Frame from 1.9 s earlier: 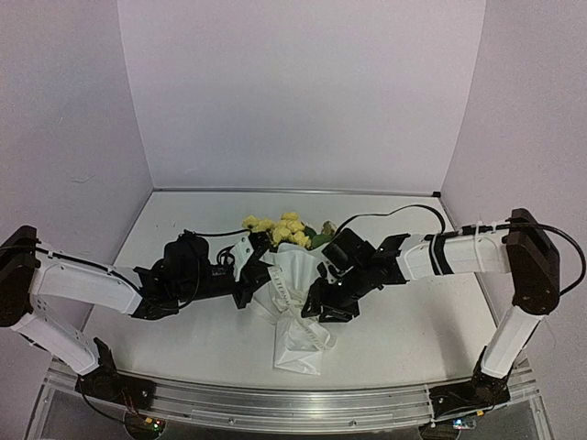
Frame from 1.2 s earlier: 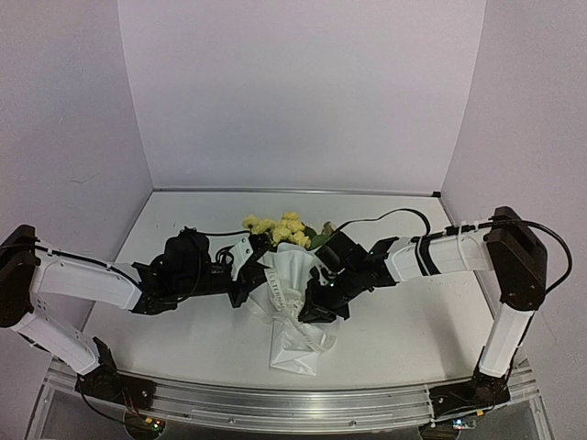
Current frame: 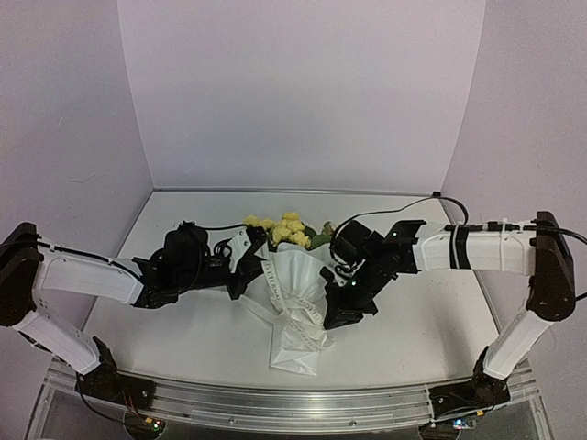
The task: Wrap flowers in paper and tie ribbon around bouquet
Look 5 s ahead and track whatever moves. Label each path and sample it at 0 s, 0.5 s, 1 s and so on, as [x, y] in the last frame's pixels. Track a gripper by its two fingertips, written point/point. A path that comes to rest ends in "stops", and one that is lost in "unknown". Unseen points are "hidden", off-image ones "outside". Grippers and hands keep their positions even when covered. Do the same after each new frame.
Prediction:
cream printed ribbon: [293, 312] [301, 313] [318, 320] [311, 313] [310, 311] [315, 315] [314, 317] [304, 316] [299, 316] stops
left gripper: [265, 258]/[265, 261] [273, 280]/[273, 283] [320, 290]/[320, 293] [302, 289]/[302, 292] [289, 296]/[288, 299] [320, 318]/[319, 321] [326, 314]/[325, 317] [312, 289]/[311, 293] [307, 281]/[306, 285] [311, 277]/[309, 281] [308, 273]/[306, 276]
right gripper: [324, 326]/[327, 329] [334, 297]/[336, 300] [318, 282]/[321, 284] [322, 278]/[324, 281] [333, 274]/[336, 277] [330, 264]/[333, 266] [328, 264]/[330, 266] [318, 269]/[321, 273] [313, 272]/[316, 276] [312, 272]/[314, 275] [309, 281]/[312, 285]

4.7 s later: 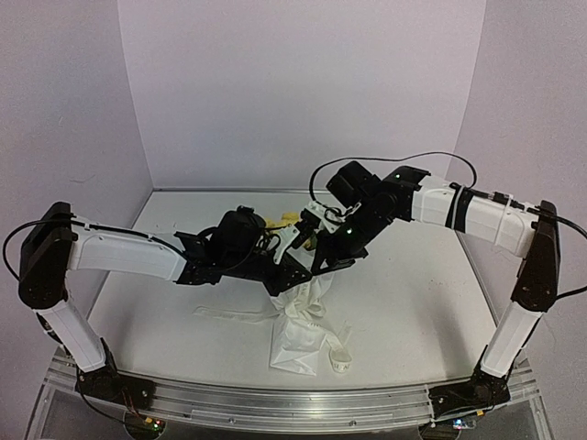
left gripper: [312, 275]/[310, 279] [304, 271]/[302, 274] [296, 267]/[295, 270] [290, 263]/[288, 266] [287, 264]/[286, 267] [281, 264]/[282, 269] [280, 278]/[280, 283] [283, 307]/[281, 312] [263, 324]/[262, 328] [295, 346]/[293, 351] [283, 300]/[281, 304]
right gripper: [311, 271]/[314, 275] [307, 289]/[310, 293] [303, 307]/[307, 311] [300, 322]/[304, 326] [305, 318]/[308, 322] [315, 316]/[319, 320] [317, 313]/[320, 317] [309, 309]/[312, 313] stops

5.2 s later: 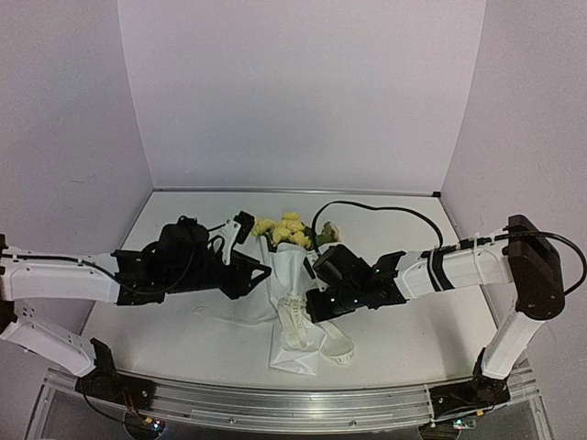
left gripper: [271, 269]/[270, 274] [290, 286]/[289, 290] [293, 296]/[290, 300] [293, 296]/[290, 299] [293, 295]/[290, 299] [293, 295]/[290, 299] [293, 292]/[291, 296] [288, 288]/[286, 292] [288, 283]/[286, 287] [287, 287]/[285, 290] [288, 288]/[285, 291]
right gripper: [306, 308]/[309, 313] [307, 309]/[310, 313] [306, 307]/[309, 312] [304, 303]/[306, 307] [301, 299]/[304, 303] [298, 294]/[301, 299] [293, 291]/[296, 296] [291, 294]/[294, 298] [291, 293]/[293, 296] [289, 286]/[289, 291] [285, 282]/[287, 286]

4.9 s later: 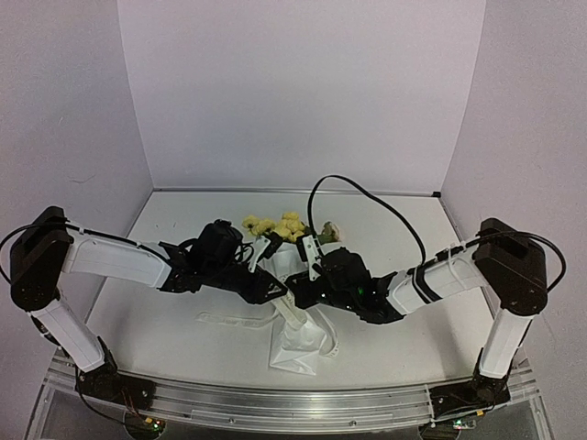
left gripper: [288, 290]/[285, 293] [285, 273]/[284, 277] [274, 275]/[272, 278] [276, 277]/[272, 283] [280, 279]/[274, 288] [280, 279]/[274, 290] [281, 280]/[273, 291] [281, 280]/[274, 290] [284, 280]/[278, 289] stops
right gripper: [285, 281]/[287, 286] [284, 282]/[286, 286] [284, 283]/[286, 287] [284, 283]/[287, 287] [285, 283]/[287, 287] [285, 284]/[287, 288] [285, 284]/[287, 289] [286, 284]/[288, 287] [289, 283]/[291, 288] [294, 290]/[295, 294] [293, 303]/[295, 307]

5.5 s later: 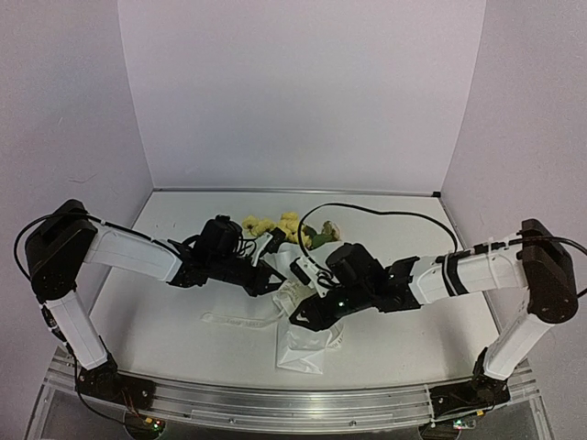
left gripper: [286, 279]/[279, 288] [287, 278]/[282, 285] [291, 279]/[289, 283] [292, 284]/[291, 288] [294, 287]/[293, 291] [294, 288]/[293, 292] [296, 286]/[294, 290] [298, 284]/[296, 289] [302, 290]/[300, 295] [300, 294]/[298, 298] [297, 296]/[295, 300]
right gripper: [289, 319]/[292, 323] [301, 320]/[304, 324] [315, 319]/[318, 323] [323, 317]/[326, 321] [328, 317]/[331, 321] [332, 316]/[335, 321] [334, 317]/[337, 321] [333, 317]/[336, 322] [331, 316]/[332, 327] [324, 317]/[326, 327] [316, 318]/[318, 325]

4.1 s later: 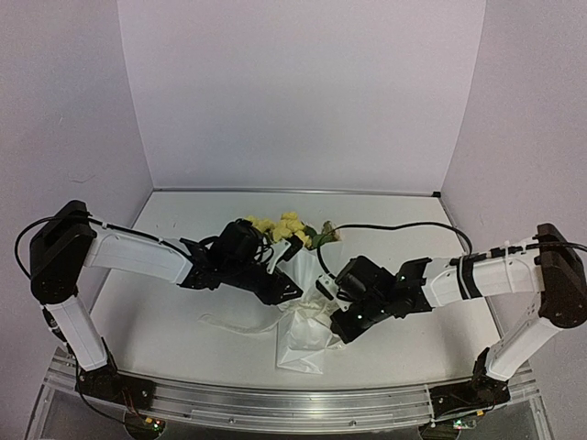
left gripper: [303, 291]/[301, 296] [299, 294]/[297, 299] [296, 297]/[294, 301] [302, 293]/[299, 296] [304, 292]/[301, 296] [303, 289]/[300, 293] [306, 292]/[303, 295] [309, 296]/[306, 300] [308, 304]/[305, 308] [317, 305]/[313, 309] [317, 306]/[315, 311]
right gripper: [330, 316]/[331, 328] [322, 317]/[324, 327] [314, 319]/[317, 325] [337, 307]/[340, 311] [346, 315]/[349, 319] [340, 311]/[343, 316] [335, 309]/[338, 313] [327, 309]/[330, 312] [324, 311]/[327, 313] stops

